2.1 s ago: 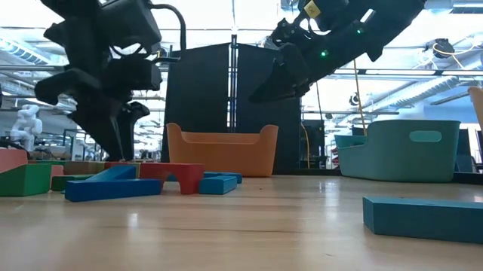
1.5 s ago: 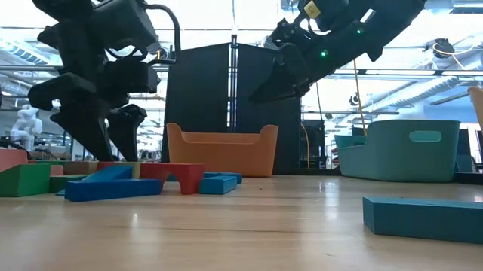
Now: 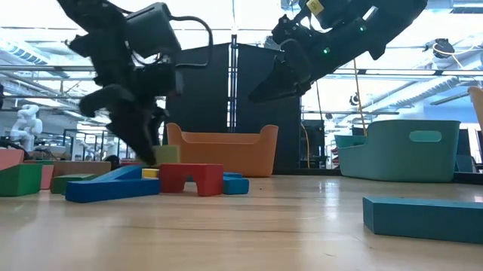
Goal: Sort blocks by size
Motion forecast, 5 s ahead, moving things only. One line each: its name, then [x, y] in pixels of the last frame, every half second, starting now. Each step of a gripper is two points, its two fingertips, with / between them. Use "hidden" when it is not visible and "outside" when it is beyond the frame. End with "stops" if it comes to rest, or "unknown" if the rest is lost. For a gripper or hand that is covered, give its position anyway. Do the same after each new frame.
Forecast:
olive yellow block: [165, 154] [184, 131] [204, 108] hidden hidden hidden hidden hidden hidden hidden hidden
robot's left gripper: [159, 162]/[153, 163] [190, 132]/[189, 133] [203, 113]/[204, 113] [204, 135]/[207, 135] [199, 138]/[206, 139] [188, 120]/[192, 121] [170, 101]/[171, 98] [143, 105]/[148, 102] [90, 139]/[105, 134] [78, 149]/[98, 142] [75, 171]/[92, 173]

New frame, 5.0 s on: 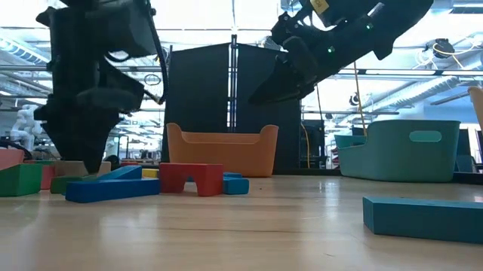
plain wooden block: [82, 171] [89, 171] [115, 156] [156, 127] [185, 109] [201, 116] hidden hidden hidden hidden hidden
robot's left gripper: [75, 171]/[92, 173] [93, 179]/[97, 180] [118, 166]/[120, 166] [164, 130]/[166, 129] [188, 112]/[190, 111] [208, 116]/[210, 115] [215, 135]/[217, 134] [210, 140]/[217, 138] [198, 114]/[205, 112] [172, 77]/[177, 73] [135, 90]/[143, 85]

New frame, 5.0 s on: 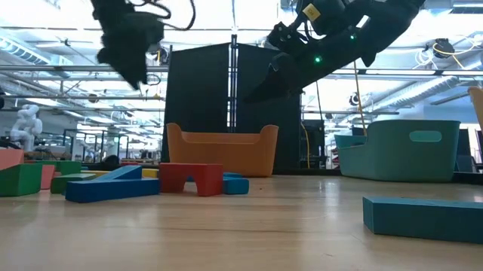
small yellow block: hidden hidden hidden hidden hidden [63, 163] [123, 130] [172, 114] [202, 123] [198, 142] hidden
robot's left gripper: [135, 90]/[143, 85] [90, 125]/[99, 123] [65, 143]/[71, 146] [64, 161]/[68, 164] [62, 164]/[65, 166] [69, 163]/[69, 163] [128, 125]/[129, 125] [183, 93]/[183, 92] [206, 117]/[207, 117] [203, 139]/[204, 139] [201, 138]/[207, 136]
robot's right gripper: [246, 100]/[249, 100] [245, 100]/[249, 100] [245, 99]/[249, 99] [242, 91]/[245, 92] [242, 92]/[245, 91] [238, 79]/[241, 77] [238, 81]/[242, 78] [238, 80]/[242, 78] [238, 81]/[242, 78] stops

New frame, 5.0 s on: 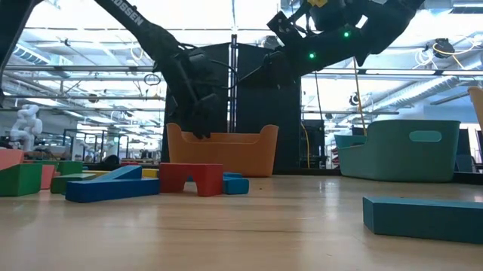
robot's left gripper: [201, 138]/[207, 136] [185, 116]/[191, 115] [155, 103]/[160, 102] [127, 93]/[133, 92] [86, 117]/[93, 118] [45, 140]/[54, 145] [35, 155]/[44, 161] [35, 157]/[43, 163] [24, 164]/[30, 173] [38, 172]/[40, 174] [77, 157]/[79, 158]

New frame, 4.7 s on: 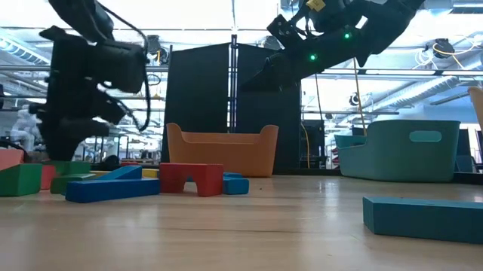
small red-orange block: hidden [103, 142] [136, 120] [170, 111] [199, 114] [198, 139] [201, 139] hidden hidden hidden hidden
robot's left gripper: [57, 168]/[58, 169] [96, 147]/[97, 148] [138, 115]/[137, 116] [168, 103]/[166, 103] [198, 113]/[197, 114] [199, 138]/[199, 139] [202, 138]/[202, 139] [203, 136]/[203, 138] [198, 132]/[198, 134] [166, 115]/[166, 116] [153, 92]/[151, 91]

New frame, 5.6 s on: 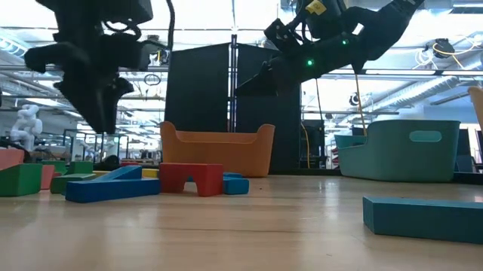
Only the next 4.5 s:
robot's left gripper: [110, 134]/[100, 133] [94, 150]/[77, 150] [104, 154]/[76, 157] [96, 173]/[72, 182] [92, 174]/[76, 180] [102, 163]/[88, 167] [95, 160]/[78, 161] [89, 170]/[66, 174] [83, 172]/[68, 175] [96, 166]/[85, 168]

